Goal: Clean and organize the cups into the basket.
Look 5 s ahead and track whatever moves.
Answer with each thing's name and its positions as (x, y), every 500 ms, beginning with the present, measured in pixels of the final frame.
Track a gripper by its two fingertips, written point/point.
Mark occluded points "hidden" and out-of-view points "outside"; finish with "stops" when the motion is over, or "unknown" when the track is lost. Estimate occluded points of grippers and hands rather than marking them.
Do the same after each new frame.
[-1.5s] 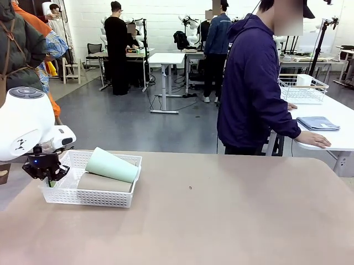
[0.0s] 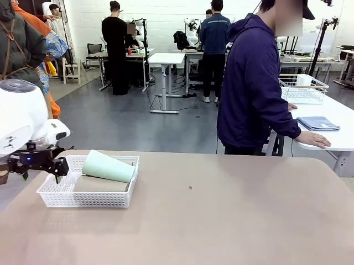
robot's left gripper: (58, 181)/(28, 178) (42, 152)/(4, 153) (34, 159)/outside (32, 154)/outside (29, 139)/outside outside outside stops

